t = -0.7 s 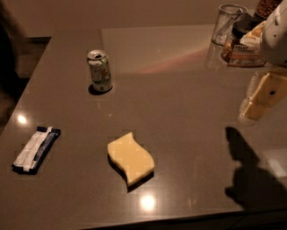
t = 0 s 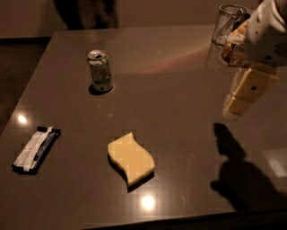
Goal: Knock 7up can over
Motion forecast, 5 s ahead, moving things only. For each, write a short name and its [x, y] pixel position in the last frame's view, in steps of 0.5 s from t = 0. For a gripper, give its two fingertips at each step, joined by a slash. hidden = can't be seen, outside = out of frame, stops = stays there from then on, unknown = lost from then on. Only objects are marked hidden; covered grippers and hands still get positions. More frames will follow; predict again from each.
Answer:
7up soda can: [100, 71] [100, 71] [100, 71] [100, 71] [100, 71] [100, 71] [100, 71] [100, 71] [100, 71] [103, 63] [115, 60]
robot gripper: [228, 117]/[229, 39] [197, 106]/[204, 38] [165, 98]/[177, 40] [132, 91]/[148, 43] [109, 85]/[128, 46] [97, 81]/[117, 47] [89, 80]/[109, 48] [85, 78]/[102, 51] [84, 71]/[91, 58] [87, 64]/[92, 53] [100, 65]/[103, 53]

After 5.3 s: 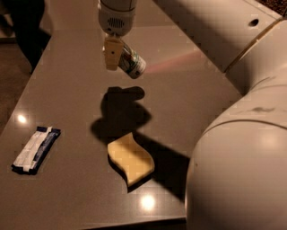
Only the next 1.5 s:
7up soda can: [125, 59] [136, 66] [141, 71] [140, 70]
robot gripper: [111, 69]/[113, 57] [126, 79]/[125, 66] [132, 85]/[131, 72] [131, 85]/[130, 70]

